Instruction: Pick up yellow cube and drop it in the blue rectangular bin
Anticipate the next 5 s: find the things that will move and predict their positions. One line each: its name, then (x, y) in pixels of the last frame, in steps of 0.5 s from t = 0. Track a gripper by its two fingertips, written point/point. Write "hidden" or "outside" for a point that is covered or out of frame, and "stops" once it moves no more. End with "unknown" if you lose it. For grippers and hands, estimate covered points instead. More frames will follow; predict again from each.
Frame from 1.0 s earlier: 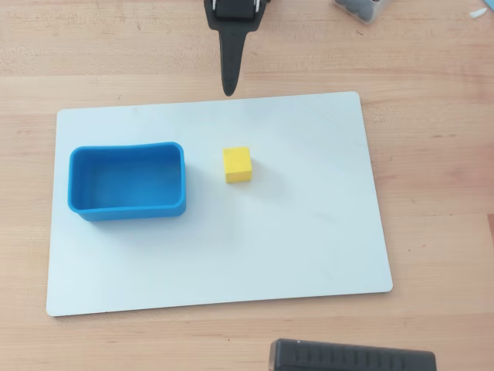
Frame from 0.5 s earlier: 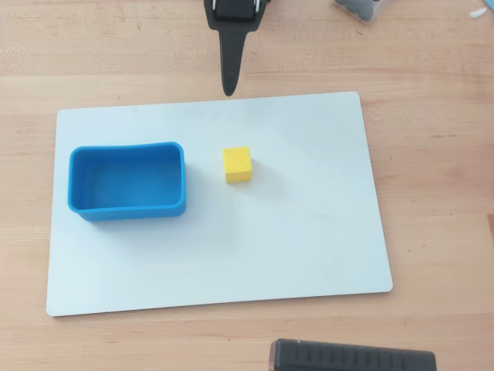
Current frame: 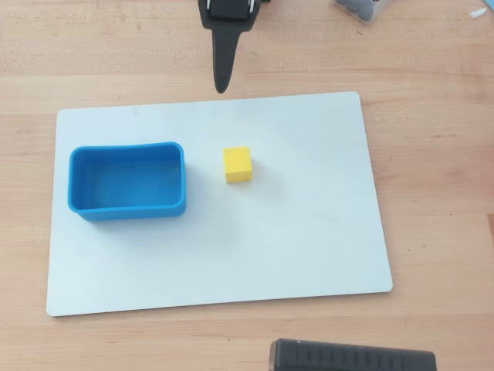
yellow cube: (238, 165) (238, 165) (238, 165) (238, 167) (238, 167) (235, 161) (216, 149) (155, 146) (129, 165) (121, 182) (127, 175)
gripper: (220, 94)/(220, 94) (224, 107)/(224, 108) (242, 140)/(242, 140) (236, 154)/(239, 175) (235, 161)/(237, 183) (235, 155)/(236, 169) (217, 144)/(216, 159) (154, 143)/(148, 157) (123, 165)/(114, 177) (119, 173)/(110, 185) (125, 169)/(114, 184)

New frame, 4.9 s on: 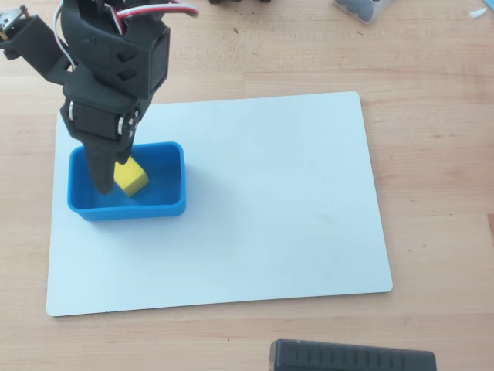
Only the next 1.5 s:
gripper: (120, 172)/(109, 187) (187, 146)/(186, 149) (242, 115)/(242, 115) (247, 106)/(247, 106)

